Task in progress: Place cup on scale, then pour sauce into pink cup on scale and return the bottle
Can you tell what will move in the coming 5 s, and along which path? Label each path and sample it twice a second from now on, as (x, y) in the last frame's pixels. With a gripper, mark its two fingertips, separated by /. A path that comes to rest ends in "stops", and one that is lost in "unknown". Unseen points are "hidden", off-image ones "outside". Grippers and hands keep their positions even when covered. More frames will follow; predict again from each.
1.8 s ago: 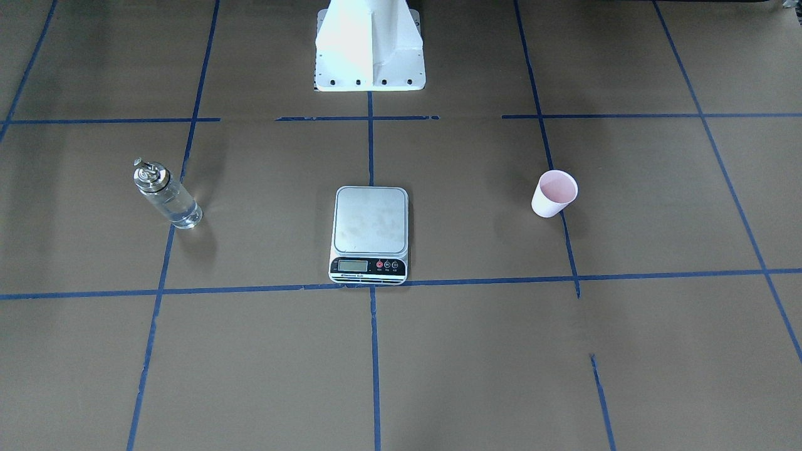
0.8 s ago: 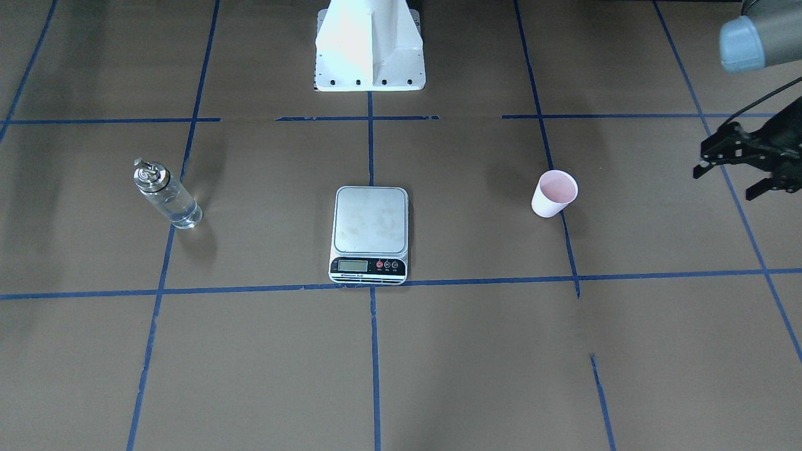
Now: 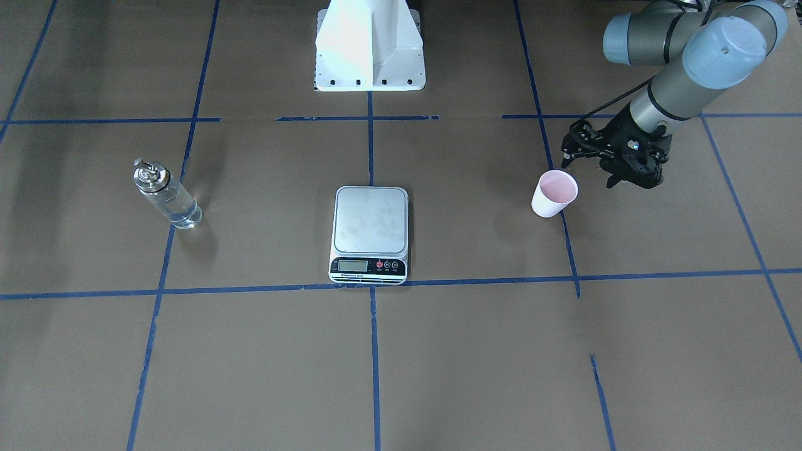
pink cup: (554, 194) (554, 194) (554, 194) (552, 193) (550, 192) (494, 190) (429, 188) (384, 190) (369, 197) (366, 202) (367, 205)
robot's left gripper: (606, 184)/(565, 165) (601, 194)/(561, 178) (592, 199)/(554, 184) (581, 198)/(552, 185) (566, 197)/(562, 195) (548, 198)/(547, 197) (458, 186)/(457, 186) (395, 193)/(394, 193) (385, 198)/(384, 198) stops
robot's right gripper: outside outside outside outside outside outside (20, 229)/outside (41, 216)/outside (53, 214)/(12, 236) (54, 217)/(14, 234) (65, 214)/(26, 233)

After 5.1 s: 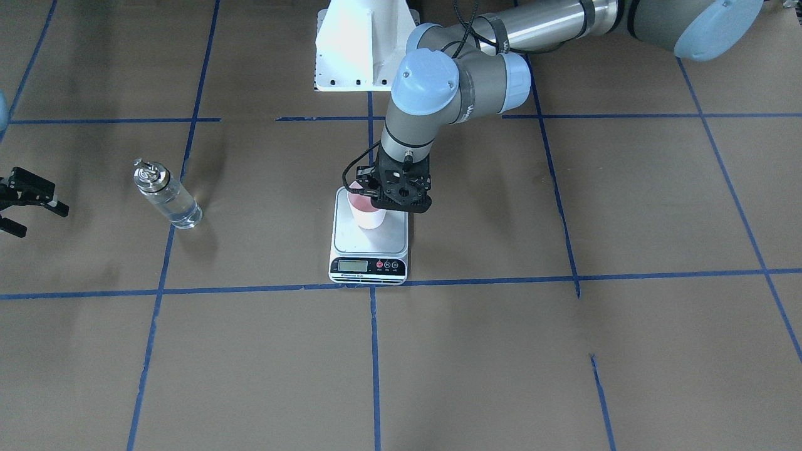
robot's left gripper: (387, 202)/(384, 202) (394, 199)/(376, 196) (412, 193)/(392, 188) (422, 198)/(401, 193) (426, 200)/(405, 194) (433, 200)/(410, 195) (459, 201)/(434, 196) (471, 205)/(445, 200) stops
robot's right gripper: (67, 213)/(28, 232) (82, 206)/(45, 229) (106, 185)/(73, 209) (150, 148)/(119, 174) (188, 149)/(149, 169) (193, 153)/(149, 164) (186, 161)/(137, 166) (188, 172)/(140, 175) (193, 182)/(147, 185) (196, 189)/(150, 191) (199, 198)/(154, 199)

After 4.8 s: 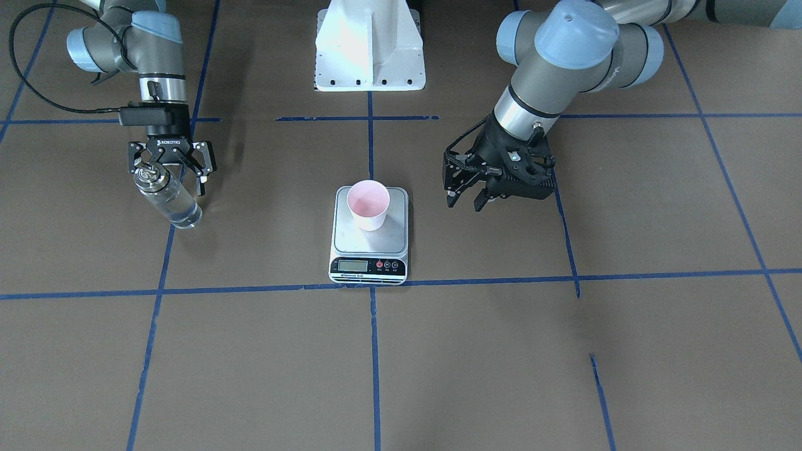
clear glass bottle with metal spout: (169, 197) (169, 197) (169, 197) (169, 197) (168, 197) (168, 198) (184, 197) (205, 195) (226, 193) (261, 189) (268, 191)
robot's left gripper: (475, 207)/(450, 203) (475, 207)/(450, 203) (476, 207)/(450, 203) (478, 207)/(453, 203) (478, 206)/(453, 202) (478, 205)/(453, 201) (478, 205)/(452, 201) (481, 204)/(456, 200) (495, 207)/(471, 203) (509, 211)/(486, 209) (528, 212)/(504, 209)
robot's right gripper: (200, 196)/(154, 197) (197, 199)/(151, 200) (196, 201)/(149, 201) (195, 205)/(148, 205) (199, 213)/(154, 214) (191, 217)/(152, 218) (190, 218)/(155, 218) (209, 218)/(172, 218) (244, 218)/(207, 217) (279, 214)/(242, 213) (292, 217)/(260, 213)

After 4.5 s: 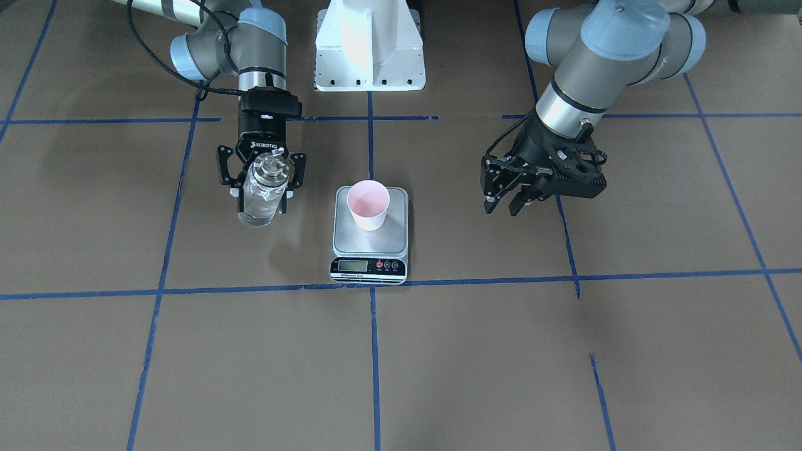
clear glass bottle with metal spout: (264, 189) (268, 192) (273, 194) (276, 195) stops
robot's left gripper: (511, 212)/(487, 209) (530, 212)/(506, 209) (539, 212)/(515, 209) stops
robot's right gripper: (281, 214)/(244, 213) (293, 217)/(261, 212) (280, 219)/(255, 213) (278, 215)/(258, 209) (281, 217)/(265, 210) (279, 218)/(270, 211) (277, 218)/(273, 212) stops

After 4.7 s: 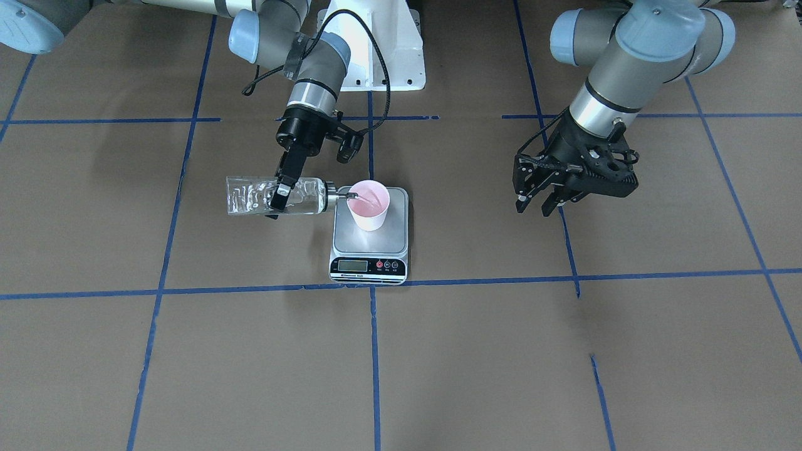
clear glass bottle with metal spout: (282, 195) (281, 197) (279, 198) (277, 199) (272, 200) (267, 200) (249, 202) (188, 209) (180, 210) (172, 211) (164, 212)
robot's right gripper: (271, 218)/(276, 211) (273, 217)/(278, 210) (274, 218)/(276, 210) (273, 223)/(263, 214) (280, 224)/(259, 216) (294, 221)/(263, 219) (266, 224)/(230, 226) (208, 230)/(172, 232) (193, 229)/(158, 230) (185, 232)/(150, 232) (184, 233)/(149, 233)

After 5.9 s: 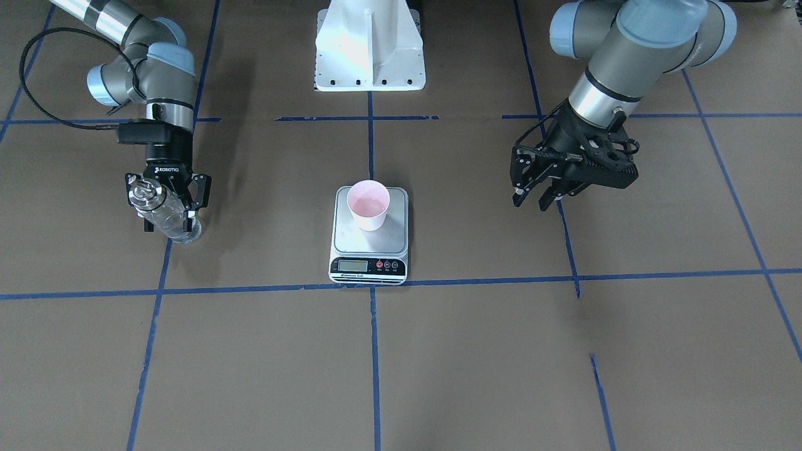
robot's left gripper: (540, 207)/(516, 203) (539, 206)/(515, 202) (539, 205)/(515, 200) (539, 205)/(514, 200) (539, 206)/(515, 201) (540, 206)/(515, 202) (540, 205)/(515, 201) (541, 205)/(516, 200) (542, 206)/(517, 201) (552, 210)/(527, 205) (622, 224)/(595, 218)
robot's right gripper: (185, 233)/(151, 233) (183, 232)/(149, 232) (184, 231)/(150, 231) (189, 228)/(144, 228) (195, 223)/(147, 224) (195, 206)/(148, 208) (196, 190)/(151, 194) (172, 172)/(126, 177) (159, 169)/(113, 174) (103, 189)/(53, 195) outside

